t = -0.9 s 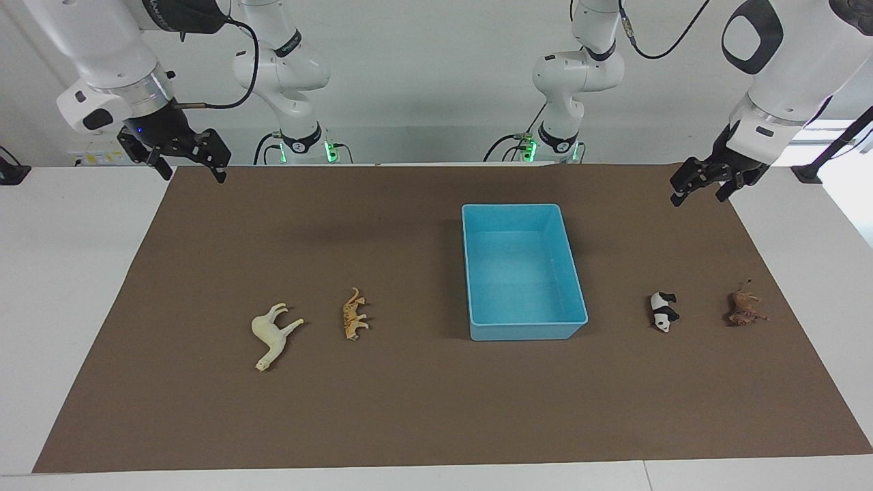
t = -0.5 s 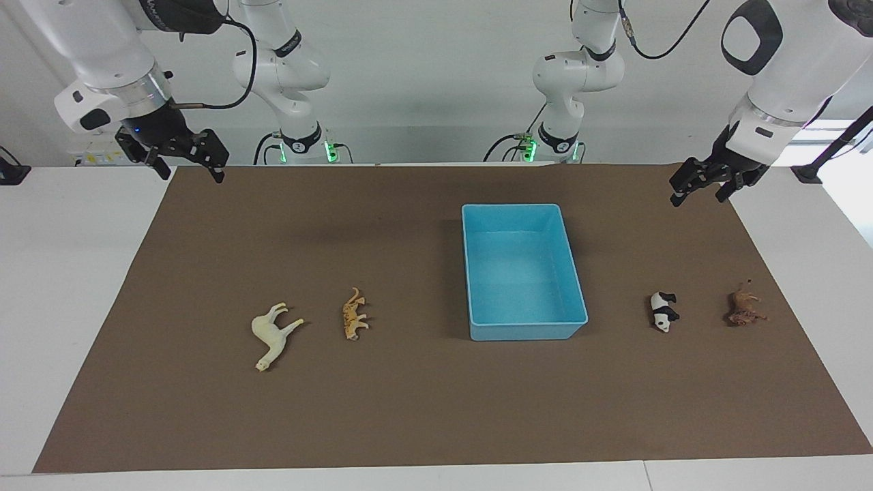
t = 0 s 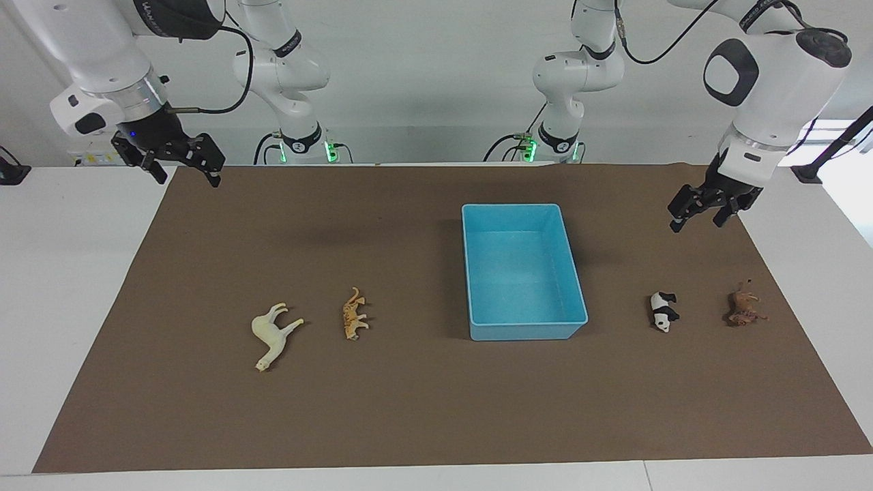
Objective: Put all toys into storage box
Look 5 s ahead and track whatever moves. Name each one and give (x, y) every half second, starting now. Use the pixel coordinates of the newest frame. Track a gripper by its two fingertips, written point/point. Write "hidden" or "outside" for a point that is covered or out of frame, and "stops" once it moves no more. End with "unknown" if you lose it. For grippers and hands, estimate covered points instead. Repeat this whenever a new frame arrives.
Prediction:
cream toy horse: (274, 334) (274, 334) (274, 334) (274, 334) (274, 334) (275, 336) (276, 339) (294, 323) (404, 249) (505, 230) (512, 260)
black and white toy panda: (663, 311) (663, 311) (663, 311) (663, 311) (664, 311) (665, 299) (557, 282) (510, 292) stops
robot's left gripper: (677, 229)/(718, 223) (668, 285)/(707, 282) (650, 306)/(688, 304) (644, 307)/(680, 306) (648, 311)/(671, 311) (658, 302)/(674, 300) (533, 267)/(550, 262) (562, 272)/(599, 260) (725, 282)/(770, 282) (733, 297)/(777, 302) (719, 302)/(762, 307)
robot's right gripper: (165, 181)/(214, 184) (185, 246)/(235, 240) (219, 306)/(263, 289) (241, 334)/(281, 315) (246, 339)/(285, 320) (250, 342)/(287, 323) (262, 341)/(279, 332) (260, 331)/(278, 322) (397, 242)/(418, 238) (506, 226)/(522, 222) (497, 242)/(529, 238)

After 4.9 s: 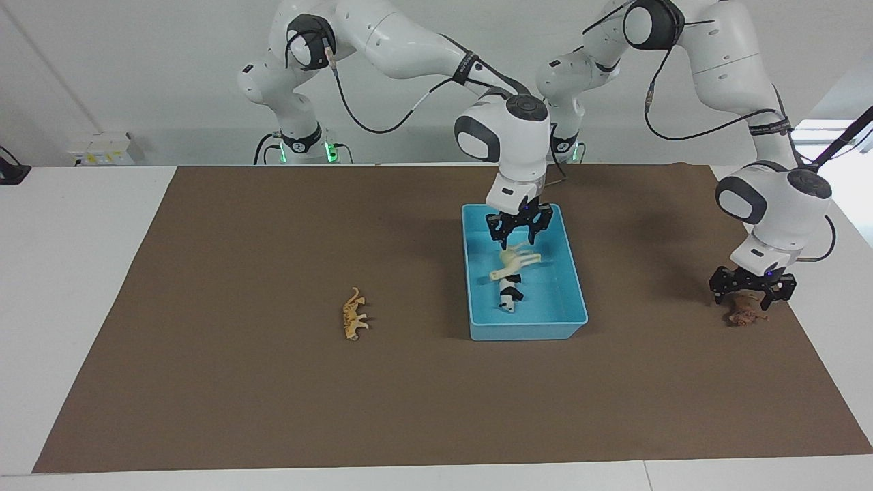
orange toy tiger: (353, 315) (353, 315) (353, 315) (353, 319) (353, 319) (355, 319) (393, 297) (469, 266) (498, 267) (490, 271) (490, 271)
brown toy lion: (743, 308) (737, 308) (737, 311) (654, 288) (549, 289) (537, 292) stops
robot's left gripper: (722, 302)/(765, 307) (713, 304)/(752, 309) (726, 309)/(743, 310) (649, 287)/(664, 285) (544, 269)/(565, 262) (609, 236)/(647, 223) (647, 194)/(689, 186) (648, 179)/(691, 174) (653, 185)/(697, 180) stops
robot's right gripper: (505, 249)/(529, 245) (461, 242)/(503, 241) (351, 311)/(395, 308) (332, 332)/(373, 327) (328, 333)/(367, 328) (338, 333)/(367, 330) (370, 315)/(393, 313) (492, 259)/(517, 257) (486, 259)/(526, 258) (369, 250)/(419, 252) (228, 256)/(283, 254)

